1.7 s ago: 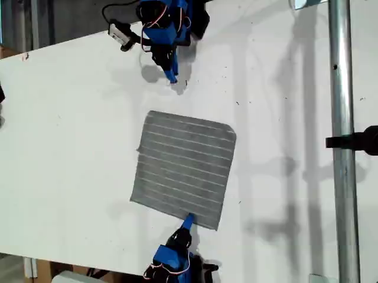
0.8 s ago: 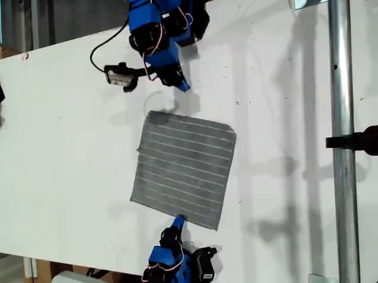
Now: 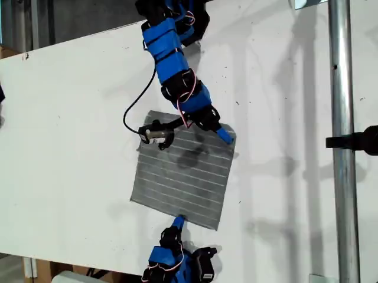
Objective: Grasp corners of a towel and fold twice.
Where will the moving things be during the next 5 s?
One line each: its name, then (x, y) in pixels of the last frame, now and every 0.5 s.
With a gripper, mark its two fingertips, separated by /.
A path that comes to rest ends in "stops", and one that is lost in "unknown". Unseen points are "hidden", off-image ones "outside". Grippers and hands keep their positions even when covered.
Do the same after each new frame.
robot's left gripper: (182, 214)/(182, 214) (182, 214)/(182, 214) (182, 214)/(182, 214) (182, 214)/(182, 214) (182, 214)/(182, 214) (182, 215)/(182, 215) (199, 228)/(199, 228) (201, 227)/(189, 234) (208, 220)/(199, 228) (212, 219)/(203, 228) (217, 214)/(214, 218)
robot's right gripper: (217, 132)/(209, 120) (222, 127)/(211, 114) (222, 129)/(212, 116) (223, 131)/(213, 119) (223, 132)/(222, 132) stops

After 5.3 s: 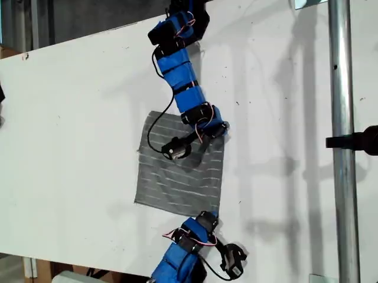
gray striped towel: (181, 165) (192, 165) (180, 161) (167, 160) (169, 158) (172, 158) (172, 157) (172, 157) (172, 157) (172, 157) (177, 137)
robot's left gripper: (219, 211)/(219, 211) (233, 223)/(233, 223) (175, 207)/(175, 208) (145, 199)/(145, 199) (159, 199)/(158, 200) (169, 205)/(169, 205) (168, 211)/(166, 218) (180, 217)/(178, 220) (196, 216)/(195, 216) stops
robot's right gripper: (223, 133)/(223, 132) (245, 126)/(245, 126) (181, 120)/(181, 120) (148, 113)/(148, 113) (176, 112)/(176, 112) (188, 113)/(188, 112) (187, 101)/(176, 88) (182, 86)/(175, 65) (186, 97)/(189, 76) (178, 111)/(183, 93) (178, 114)/(178, 113)

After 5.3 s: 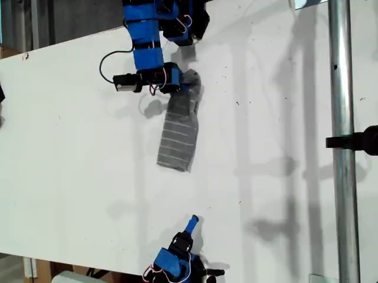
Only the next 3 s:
gray striped towel: (181, 123) (188, 102) (183, 120) (183, 122) stops
robot's right gripper: (183, 79)/(183, 79) (183, 77)/(183, 76) (175, 112)/(175, 111) (174, 133)/(175, 123) (168, 117)/(168, 113) (184, 77)/(184, 77) (181, 74)/(182, 72)

